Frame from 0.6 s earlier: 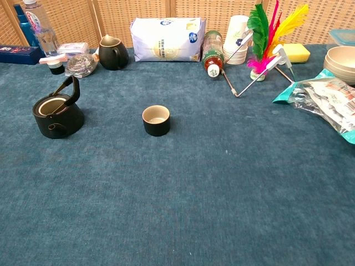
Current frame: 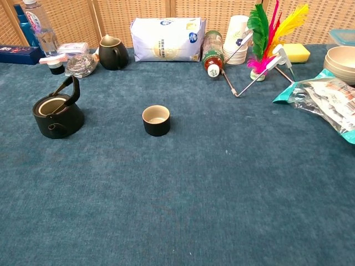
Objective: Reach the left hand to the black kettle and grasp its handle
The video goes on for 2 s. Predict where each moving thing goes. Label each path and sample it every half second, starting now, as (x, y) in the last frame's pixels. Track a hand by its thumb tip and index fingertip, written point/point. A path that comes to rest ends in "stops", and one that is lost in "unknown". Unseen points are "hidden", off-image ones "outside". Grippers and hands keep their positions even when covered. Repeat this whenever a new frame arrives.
left five-fingered robot hand: outside (27, 90)/(59, 29) (66, 94)/(103, 42) (85, 98)/(109, 66) (91, 93)/(90, 79)

